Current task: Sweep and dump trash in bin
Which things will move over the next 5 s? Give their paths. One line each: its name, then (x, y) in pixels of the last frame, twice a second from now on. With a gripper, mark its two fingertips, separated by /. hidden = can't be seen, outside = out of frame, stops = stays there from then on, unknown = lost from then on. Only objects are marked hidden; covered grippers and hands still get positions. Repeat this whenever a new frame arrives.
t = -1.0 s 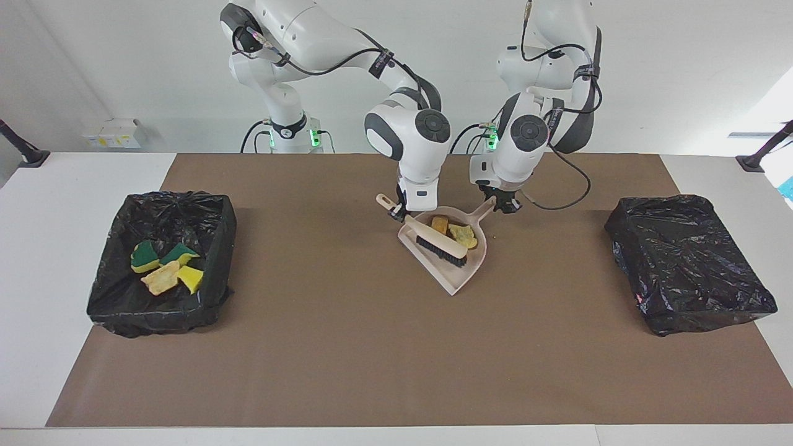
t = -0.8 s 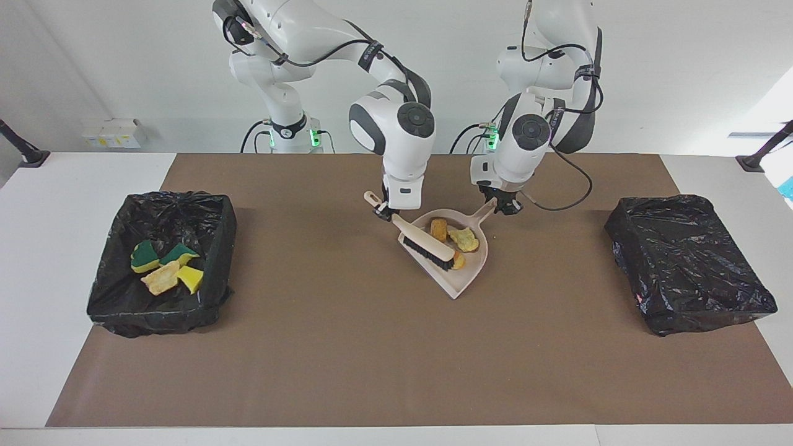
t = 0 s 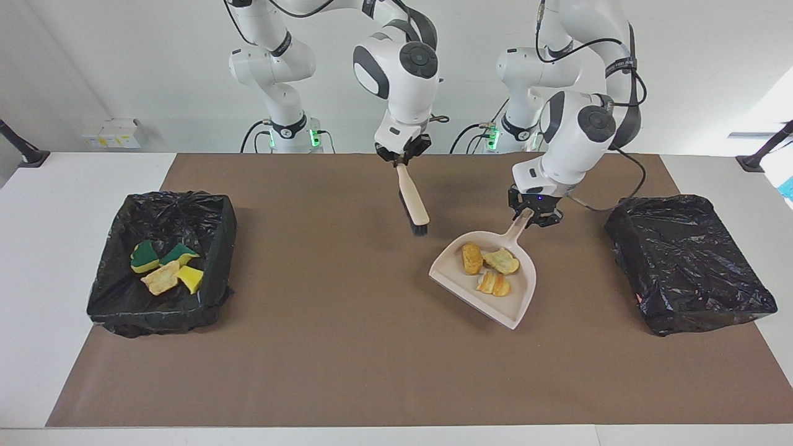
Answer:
beige hand brush with black bristles: (413, 201) (426, 194) stops
beige dustpan: (488, 274) (557, 275) (636, 264) (703, 230) (738, 214) (747, 217) (759, 220) (761, 221) (711, 230) (610, 254) (496, 276)
orange-brown nugget: (471, 258) (535, 259) (611, 247) (679, 213) (706, 201) (680, 213) (648, 227) (647, 226) hidden hidden (649, 228)
pale yellow food scrap: (501, 260) (568, 260) (646, 248) (716, 216) (747, 204) (720, 223) (672, 256) (674, 255) hidden hidden (674, 255)
orange striped bread piece: (493, 284) (563, 285) (640, 273) (703, 238) (729, 225) (706, 235) (655, 250) (658, 251) hidden hidden (658, 251)
robot's left gripper: (515, 220)/(525, 226) (573, 217)/(586, 224) (658, 204)/(671, 211) (746, 162)/(760, 169) (788, 150)/outside outside outside outside (745, 150)/(763, 154) (594, 177)/(609, 179) (477, 210)/(490, 210)
robot's right gripper: (394, 166)/(403, 164) (421, 162)/(429, 162) (421, 166)/(430, 167) (407, 159)/(438, 160) (346, 162)/(383, 158) (272, 178)/(312, 171) (221, 189)/(264, 185) (187, 186)/(231, 186) (182, 169)/(227, 170) stops

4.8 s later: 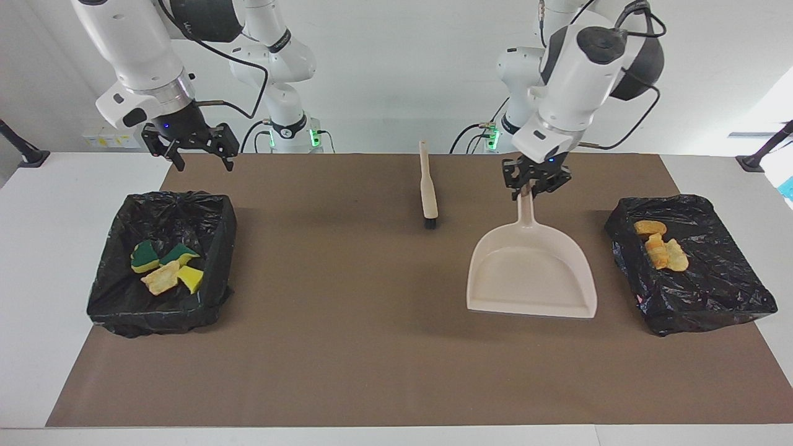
beige dustpan: (530, 268) (451, 287) (434, 295) (431, 296) (421, 294) stops
robot's left gripper: (518, 198)/(532, 200) (435, 225)/(447, 225) (429, 235)/(441, 236) (424, 237)/(435, 238) (415, 237)/(427, 239) (426, 235)/(459, 238) (496, 223)/(531, 223) (568, 201)/(605, 203) (596, 155)/(637, 156) (602, 144)/(645, 144) (604, 149)/(647, 148)

